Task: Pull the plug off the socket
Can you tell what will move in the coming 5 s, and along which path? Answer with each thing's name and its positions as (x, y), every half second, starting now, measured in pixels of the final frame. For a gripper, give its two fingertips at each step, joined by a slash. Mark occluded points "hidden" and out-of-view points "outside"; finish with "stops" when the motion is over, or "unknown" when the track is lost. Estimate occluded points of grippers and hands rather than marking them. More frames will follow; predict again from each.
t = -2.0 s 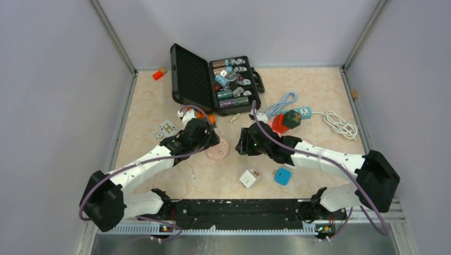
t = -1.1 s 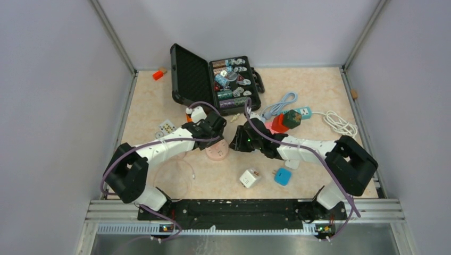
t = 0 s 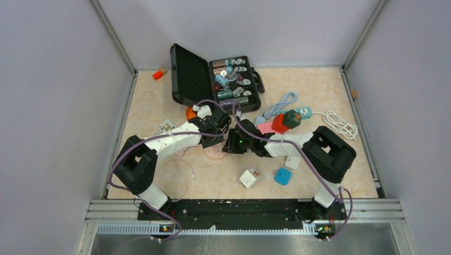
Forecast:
round pink socket: (215, 149) (212, 149) (210, 150) (208, 150) (207, 149) stops
robot's left gripper: (209, 143)/(218, 139) (206, 144)/(215, 142) (203, 145)/(212, 142) (200, 145)/(211, 142) (201, 146)/(210, 143) (202, 145)/(212, 143) (199, 141)/(212, 137) (200, 141)/(209, 138) stops
robot's right gripper: (223, 150)/(227, 150) (220, 152)/(223, 152) (217, 151)/(221, 151) (217, 151)/(221, 151) (217, 151)/(219, 151) stops

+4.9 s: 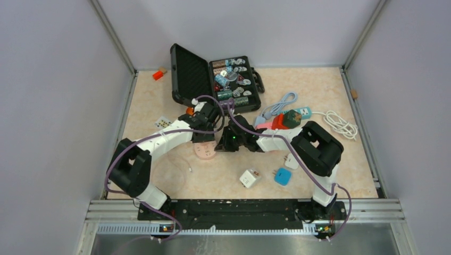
small salmon charger plug: hidden (204, 142) (203, 142) (203, 142) (204, 142) (204, 142) (204, 142) (204, 143) (204, 158) (209, 173) (209, 170)
robot's left gripper: (201, 140)/(210, 139) (200, 140)/(208, 139) (200, 141)/(209, 140) (200, 141)/(209, 139) (200, 141)/(209, 139) (199, 141)/(208, 139) (200, 140)/(209, 138) (204, 140)/(213, 138) (200, 156)/(209, 155) (207, 175)/(214, 173) (199, 162)/(217, 157)
robot's right gripper: (216, 149)/(217, 149) (216, 149)/(217, 149) (216, 149)/(217, 149) (216, 149)/(217, 149) (216, 149)/(217, 149) (216, 148)/(217, 148) (216, 148)/(217, 148) (216, 147)/(216, 147) (218, 147)/(220, 147) (229, 126)/(235, 126) (247, 127)/(261, 128)

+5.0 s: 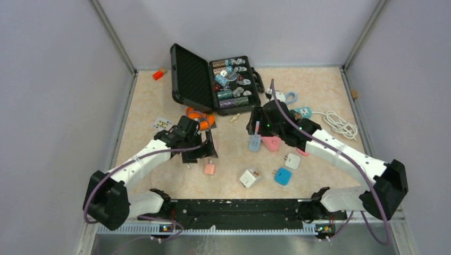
dark green cube adapter: (292, 119) hidden (291, 120) (286, 121) (278, 124) stops
red cube adapter: hidden (280, 124) (280, 124) (276, 125) (268, 128) stops
pink triangular socket: (269, 135) (269, 135) (269, 135) (265, 137) (258, 141) stops
light blue power strip: (257, 134) (257, 134) (257, 134) (253, 136) (245, 141) (243, 143) stops
robot's left gripper: (199, 161)/(217, 156) (202, 141)/(219, 141) (208, 126)/(225, 125) (217, 132)/(232, 129) (242, 118)/(256, 115) (254, 120)/(265, 118) (260, 123)/(266, 122) (260, 124)/(264, 124) stops
robot's right gripper: (248, 126)/(264, 127) (289, 109)/(311, 115) (288, 113)/(305, 120) (284, 115)/(295, 120) (272, 120)/(283, 124) stops

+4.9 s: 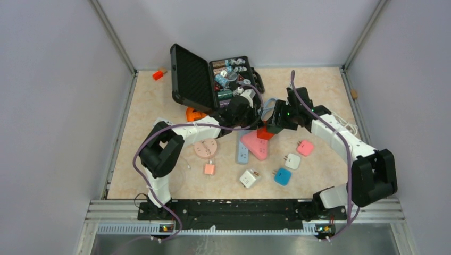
dark green cube adapter: (275, 125) (275, 126) (276, 125) (276, 124) (276, 124) (276, 124) (276, 125) (277, 123) (279, 121) (286, 112) (297, 119)
robot's right gripper: (270, 123)/(281, 126) (271, 124)/(281, 125) (270, 123)/(280, 124) (270, 121)/(281, 123) (272, 123)/(283, 125) (271, 123)/(281, 123) (272, 123)/(282, 124) (272, 124)/(282, 125) (274, 124)/(285, 126) (281, 105)/(291, 106) (295, 116)/(306, 120)

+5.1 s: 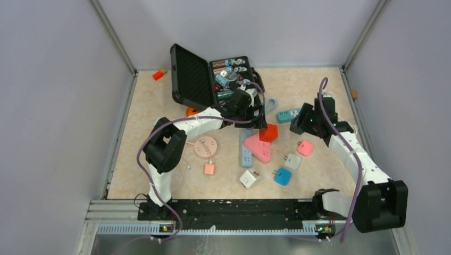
dark green cube adapter: (299, 125) (299, 126) (300, 127) (306, 129) (311, 132) hidden (312, 130) stops
red cube adapter: (268, 133) (262, 137) (262, 137) (262, 137) (262, 137) (262, 137) (261, 137) (255, 136) stops
pink triangular socket: (259, 147) (251, 151) (251, 151) (251, 151) (251, 151) (251, 151) (250, 150) (245, 149) stops
light blue power strip: (247, 149) (239, 151) (239, 151) (239, 151) (239, 151) (239, 151) (238, 151) (232, 149) stops
robot's left gripper: (250, 127)/(266, 128) (231, 132)/(249, 136) (215, 128)/(235, 130) (209, 130)/(229, 130) (215, 136)/(234, 138) (223, 144)/(242, 144) (226, 146)/(244, 146) (227, 145)/(243, 145) (228, 144)/(242, 144) stops
robot's right gripper: (295, 123)/(306, 127) (296, 122)/(306, 127) (296, 124)/(306, 129) (303, 122)/(318, 131) (302, 118)/(316, 127) (266, 129)/(280, 134) (259, 133)/(274, 139) (251, 132)/(264, 137) stops

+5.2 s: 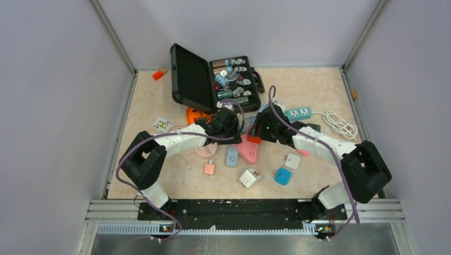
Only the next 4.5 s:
red cube adapter: (255, 135) (256, 135) (258, 136) (262, 137) (262, 137) (261, 137) (261, 138) (260, 140) (259, 142) (259, 143)
pink triangular socket: (247, 148) (247, 148) (249, 149) (253, 150) (253, 150) (253, 150) (253, 151) (252, 154) (251, 156) (251, 158)
light blue power strip: (233, 149) (234, 149) (236, 149) (240, 151) (240, 151) (240, 151) (240, 152) (239, 155) (238, 158) (237, 159)
robot's left gripper: (229, 144)/(240, 143) (230, 144)/(240, 143) (230, 144)/(240, 143) (236, 145)/(245, 144) (236, 143)/(245, 142) (239, 142)/(245, 141) (241, 142)/(246, 142) (237, 145)/(248, 145) (230, 151)/(247, 151) (232, 155)/(246, 153)
robot's right gripper: (250, 134)/(261, 136) (250, 133)/(261, 135) (252, 135)/(262, 138) (259, 136)/(270, 139) (254, 135)/(267, 136) (255, 135)/(267, 137) (256, 137)/(268, 139) (255, 139)/(267, 141) (256, 141)/(267, 144) (255, 143)/(266, 146)

